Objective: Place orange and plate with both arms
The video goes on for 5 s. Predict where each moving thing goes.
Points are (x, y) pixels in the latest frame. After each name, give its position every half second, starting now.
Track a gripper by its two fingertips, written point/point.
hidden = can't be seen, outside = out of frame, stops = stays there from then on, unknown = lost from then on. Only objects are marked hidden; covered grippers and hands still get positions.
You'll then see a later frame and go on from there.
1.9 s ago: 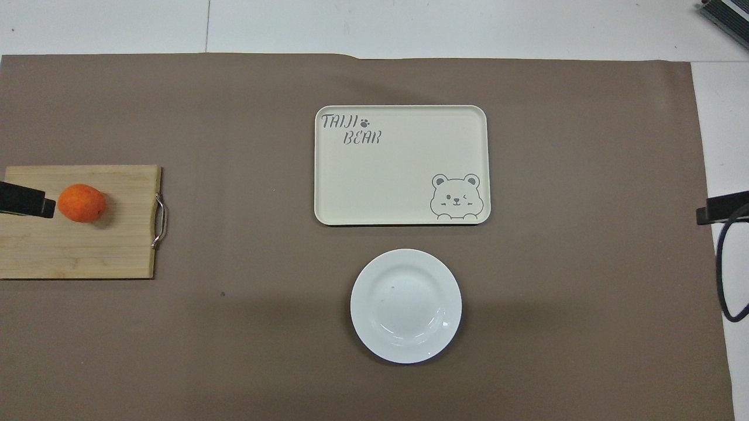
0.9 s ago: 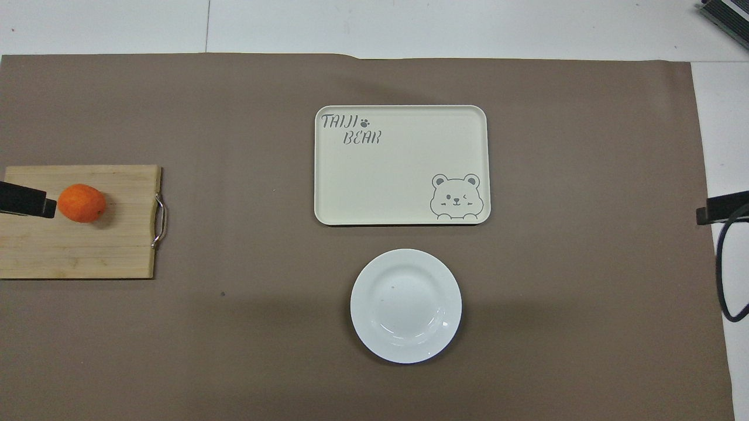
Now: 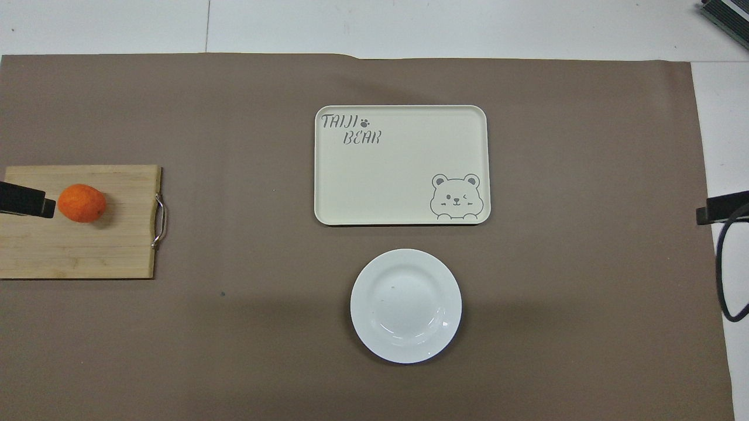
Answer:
orange: (82, 203) (82, 203) (82, 203) (82, 203) (82, 203) (82, 203) (82, 203) (82, 203) (82, 203) (94, 199) (148, 196)
left gripper: (44, 202)/(54, 209) (43, 202)/(53, 209) (40, 202)/(50, 209) (29, 195)/(40, 199) (28, 180)/(38, 181) (57, 179)/(64, 179) (72, 200)/(76, 200) (85, 215)/(84, 214) (99, 210)/(84, 208) (110, 204)/(91, 201) (168, 197)/(144, 197)

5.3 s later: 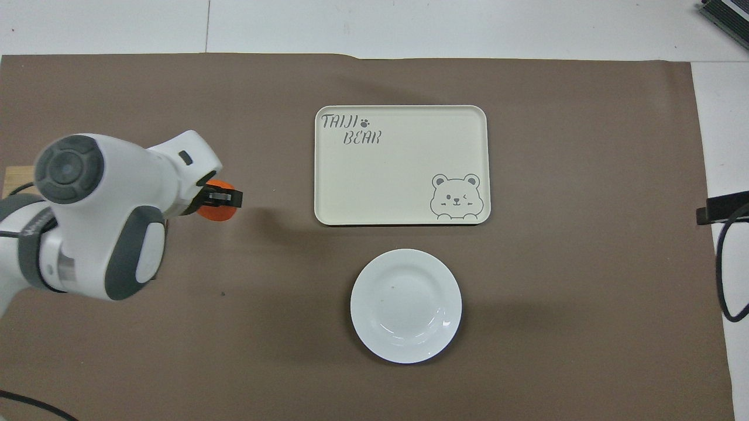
orange: (215, 201) (325, 248) hidden (428, 303) (419, 292) (408, 279) stops
left gripper: (240, 199)/(209, 201) (368, 251)/(328, 257) (429, 282)/(391, 295) (439, 285)/(400, 300) (399, 259)/(367, 268) (319, 222)/(299, 222) (160, 188)/(151, 187) (105, 189)/(111, 187) (50, 202)/(60, 201) (50, 195)/(59, 196) (56, 183)/(63, 189)
right gripper: (707, 209)/(698, 216) (707, 209)/(698, 216) (707, 209)/(698, 216) (707, 209)/(698, 216) (707, 209)/(698, 216) (706, 210)/(697, 217) (699, 210)/(689, 218) (655, 214)/(645, 222) (571, 230)/(556, 238) (540, 264)/(527, 268) (509, 294)/(497, 296)

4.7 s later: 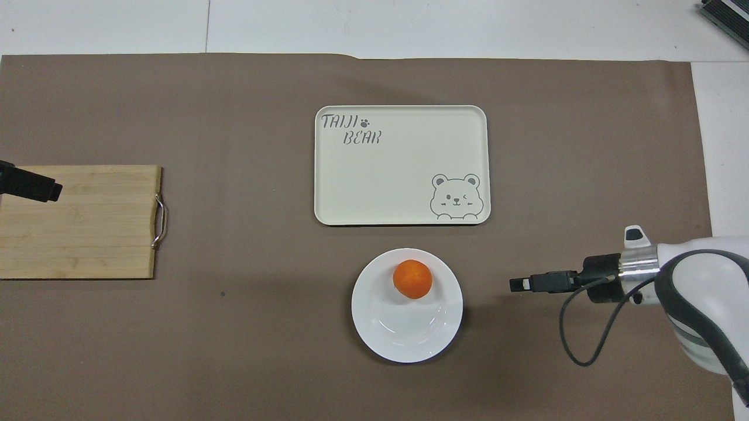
orange: (412, 278) (412, 278) (412, 278) (412, 278) (412, 278) (409, 277) (392, 292) (376, 296) (382, 271) (397, 226) (408, 161)
white round plate: (406, 305) (406, 305) (406, 305) (406, 305) (406, 305) (404, 304) (400, 303) (395, 300) (404, 281) (419, 240) (417, 186)
right gripper: (523, 284)/(510, 285) (502, 300)/(490, 301) (460, 310)/(463, 310) (444, 315)/(450, 315) (437, 318)/(444, 318) (438, 319)/(443, 319) (440, 315)/(443, 317) (437, 312)/(441, 314) (447, 297)/(451, 299) (461, 259)/(464, 260) (457, 207)/(460, 208)

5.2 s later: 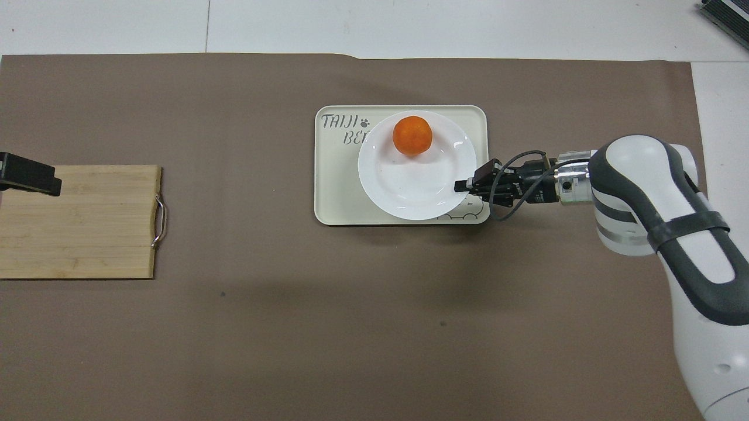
orange: (412, 136) (385, 148) (377, 153) stops
white round plate: (417, 165) (406, 164) (398, 168) stops
right gripper: (455, 186)/(459, 187) (440, 184)/(444, 185) (432, 187)/(435, 188) (444, 180)/(435, 185) (477, 168)/(473, 173) (523, 169)/(522, 175) (582, 184)/(578, 192) (649, 204)/(642, 213) (698, 205)/(688, 215) (721, 205)/(708, 213) (708, 213)/(697, 221)

